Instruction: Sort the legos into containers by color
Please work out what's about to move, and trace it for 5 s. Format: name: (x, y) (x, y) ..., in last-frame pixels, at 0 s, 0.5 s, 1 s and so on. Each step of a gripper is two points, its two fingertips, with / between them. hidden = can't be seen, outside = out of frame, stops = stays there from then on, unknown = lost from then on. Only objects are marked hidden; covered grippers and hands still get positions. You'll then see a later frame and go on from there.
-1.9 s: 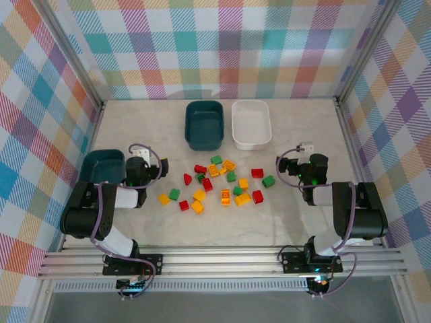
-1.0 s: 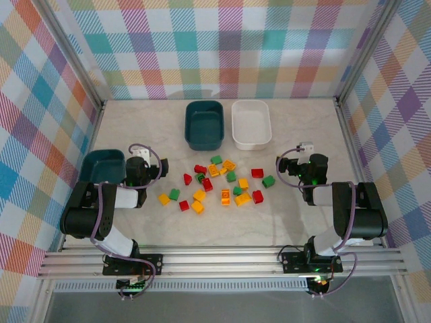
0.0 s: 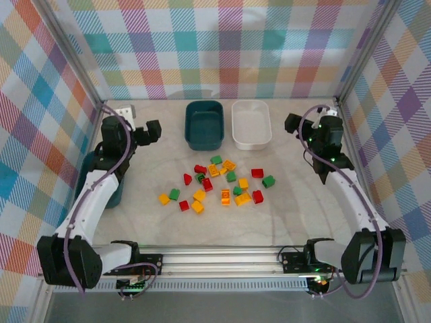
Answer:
teal plastic bin: (101, 178) (108, 174) (114, 170) (128, 160) (152, 140) (163, 132) stops
green lego brick: (269, 181) (269, 181) (269, 181) (269, 181) (269, 181) (269, 181) (269, 181) (269, 182) (270, 178) (269, 157) (268, 152)
robot's left gripper: (130, 127)/(155, 123) (110, 169)/(124, 159) (122, 165)/(127, 162) (144, 133)/(145, 133) (175, 118)/(175, 117) (179, 118)/(187, 117) (169, 125)/(182, 120) (152, 178)/(166, 168) (158, 177)/(172, 166) (172, 180)/(186, 170) (174, 175)/(188, 165)
robot's right gripper: (292, 116)/(314, 124) (277, 139)/(292, 147) (276, 142)/(290, 150) (275, 144)/(289, 152) (274, 148)/(287, 156) (273, 149)/(286, 157) (262, 162)/(279, 169) (262, 179)/(278, 186) (266, 180)/(277, 185) (269, 181)/(276, 184) (263, 158)/(280, 161)

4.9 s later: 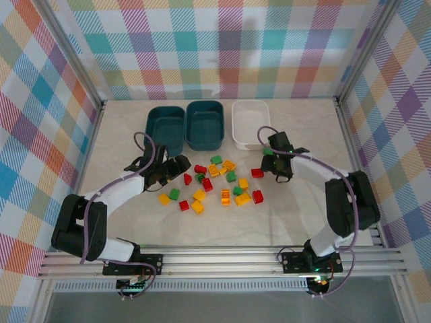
green lego brick: (268, 152) (268, 154) (265, 153) (264, 154) (264, 154) hidden (246, 130) stops
red lego brick: (187, 179) (187, 179) (187, 179) (187, 179) (187, 179) (187, 179) (187, 179) (187, 179) (188, 180) (187, 176) (191, 164)
robot's left gripper: (174, 175)/(188, 165) (173, 175)/(187, 166) (173, 176)/(187, 167) (172, 176)/(187, 167) (171, 176)/(186, 167) (165, 185)/(180, 175) (157, 197)/(171, 185) (158, 195)/(172, 185) (181, 178)/(193, 175) (185, 177)/(191, 176) (187, 158)/(193, 157)
robot's right gripper: (266, 167)/(282, 170) (260, 150)/(276, 151) (257, 154)/(269, 154) (259, 155)/(268, 155) (257, 160)/(263, 159) (247, 123)/(253, 123) (245, 126)/(258, 126) (249, 165)/(266, 167) (251, 167)/(268, 169) (251, 167)/(267, 168) (262, 153)/(279, 156)

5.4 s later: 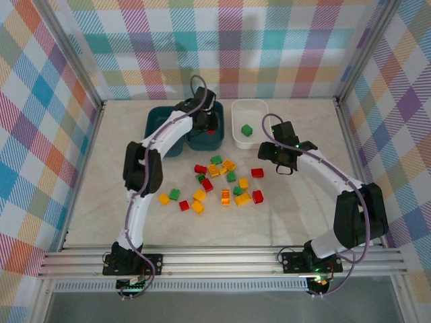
yellow lego brick: (164, 199) (164, 199) (164, 199) (164, 199) (165, 200) (164, 199) (161, 173) (164, 147) (171, 132) stops
robot's left gripper: (208, 126)/(214, 125) (198, 125)/(212, 123) (165, 165)/(179, 158) (154, 200)/(165, 192) (157, 199)/(167, 192) (158, 198)/(164, 194) (155, 173)/(160, 169) (156, 134)/(162, 130) (159, 128)/(171, 121) (166, 173)/(179, 168) (160, 188)/(173, 182)
robot's right gripper: (264, 152)/(281, 157) (262, 154)/(278, 159) (254, 159)/(269, 163) (244, 167)/(259, 168) (243, 168)/(258, 169) (244, 167)/(259, 168) (248, 163)/(264, 164) (254, 153)/(271, 154) (251, 157)/(268, 159) (231, 175)/(244, 174) (230, 172)/(239, 170)

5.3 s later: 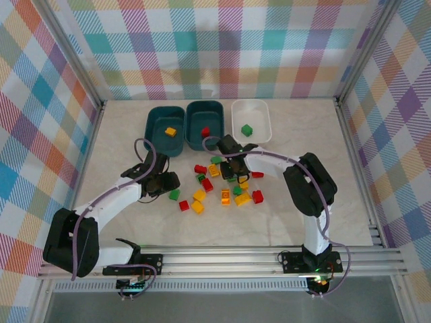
green lego brick: (231, 177) (232, 176) hidden hidden (257, 138) stops
long red lego brick: (200, 170) (200, 170) (200, 170) (200, 170) (200, 170) (200, 170) (199, 170) hidden hidden hidden (214, 139)
robot's left gripper: (161, 188)/(174, 183) (162, 186)/(175, 180) (169, 178)/(183, 174) (172, 177)/(191, 175) (186, 177)/(200, 169) (195, 172)/(204, 164) (196, 171)/(201, 166) (195, 151)/(199, 148) (205, 125)/(209, 123) (200, 128)/(215, 123) (168, 176)/(182, 172)
robot's right gripper: (227, 173)/(236, 171) (230, 175)/(236, 174) (242, 132)/(248, 132) (251, 125)/(263, 127) (255, 136)/(267, 139) (259, 149)/(269, 152) (260, 153)/(270, 155) (260, 151)/(270, 153) (264, 160)/(274, 163) (268, 159)/(279, 163) (263, 161)/(274, 163)

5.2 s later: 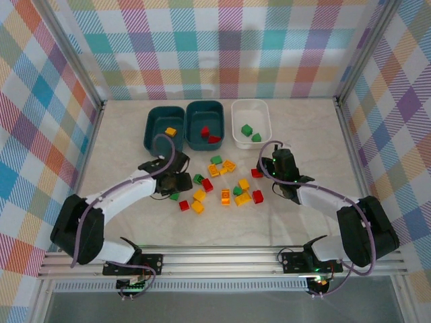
yellow lego brick: (197, 207) (197, 207) hidden hidden hidden (172, 136) (172, 141) hidden hidden (172, 141) (172, 141)
red lego brick: (257, 173) (257, 173) (257, 173) (257, 173) (257, 173) (257, 173) (257, 173) hidden hidden hidden (209, 137)
robot's left gripper: (172, 188)/(186, 184) (190, 202)/(206, 204) (191, 203)/(205, 208) (200, 204)/(209, 208) (184, 151)/(194, 150) (167, 137)/(175, 134) (160, 130)/(180, 117) (173, 149)/(189, 133) (175, 147)/(187, 129) (173, 180)/(186, 163) (165, 194)/(180, 178)
robot's right gripper: (262, 161)/(273, 163) (262, 161)/(274, 164) (261, 161)/(274, 165) (261, 162)/(274, 165) (263, 160)/(275, 163) (263, 161)/(276, 164) (251, 160)/(269, 162) (249, 172)/(267, 172) (251, 171)/(261, 171) (221, 134)/(231, 133) (204, 127)/(218, 125)

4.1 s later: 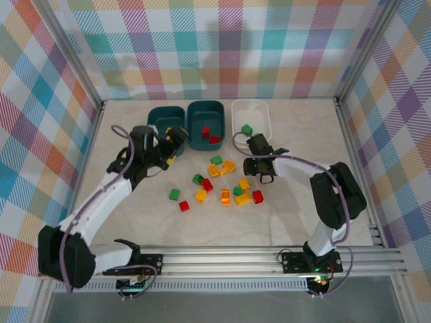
green lego brick: (237, 191) (237, 191) (237, 191) (237, 191) hidden hidden hidden hidden hidden hidden (248, 140)
robot's left gripper: (175, 154)/(186, 136) (168, 179)/(181, 162) (164, 196)/(180, 180) (163, 208)/(179, 193) (165, 208)/(179, 194) (164, 209)/(177, 195) (163, 211)/(177, 197) (163, 211)/(176, 196) (162, 211)/(175, 197) (160, 190)/(179, 181) (166, 187)/(181, 184)
robot's right gripper: (248, 169)/(258, 168) (214, 129)/(224, 128) (205, 128)/(219, 126) (222, 167)/(230, 165) (234, 189)/(241, 186) (232, 191)/(242, 188) (238, 195)/(249, 192) (227, 190)/(238, 188) (230, 185)/(238, 183) (245, 129)/(253, 130) (247, 127)/(262, 129)

